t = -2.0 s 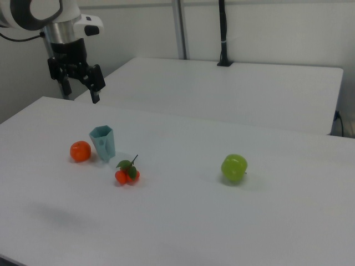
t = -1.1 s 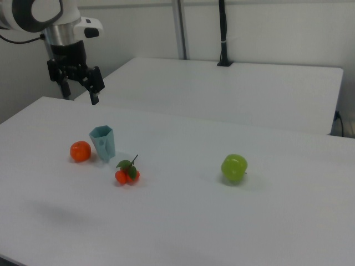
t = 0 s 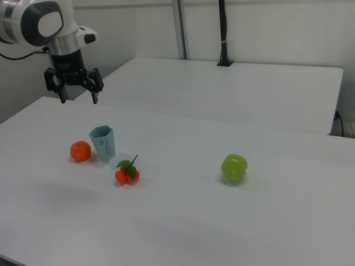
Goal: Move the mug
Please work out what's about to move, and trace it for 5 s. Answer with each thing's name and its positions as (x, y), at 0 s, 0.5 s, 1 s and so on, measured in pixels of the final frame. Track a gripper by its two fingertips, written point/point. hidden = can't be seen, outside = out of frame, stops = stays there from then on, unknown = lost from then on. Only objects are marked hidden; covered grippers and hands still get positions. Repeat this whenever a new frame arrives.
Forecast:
light blue mug: (103, 143) (103, 143) (103, 143) (103, 143) (103, 143) (104, 141) (105, 137) (107, 134) (104, 119) (103, 112) (105, 116)
gripper: (95, 103)/(66, 102) (100, 113)/(74, 113) (109, 137)/(84, 139) (113, 146)/(89, 148) (111, 151)/(93, 153) (110, 153)/(97, 155) (107, 153)/(101, 154) (108, 151)/(102, 152) (106, 133)/(100, 134) (96, 110)/(89, 111) (90, 110)/(83, 110)

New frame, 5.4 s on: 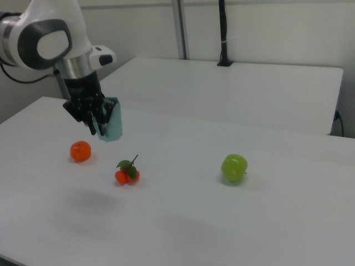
light blue mug: (108, 119) (112, 137) (116, 154) (120, 170) (121, 180) (123, 190) (123, 195) stops
gripper: (103, 133)/(96, 133) (103, 161)/(96, 160) (110, 176)/(103, 175) (116, 187)/(109, 186) (118, 203)/(111, 202) (119, 211)/(112, 210) (125, 212)/(107, 209) (123, 209)/(97, 201) (115, 160)/(87, 152) (87, 114)/(61, 108) (75, 106)/(52, 99)

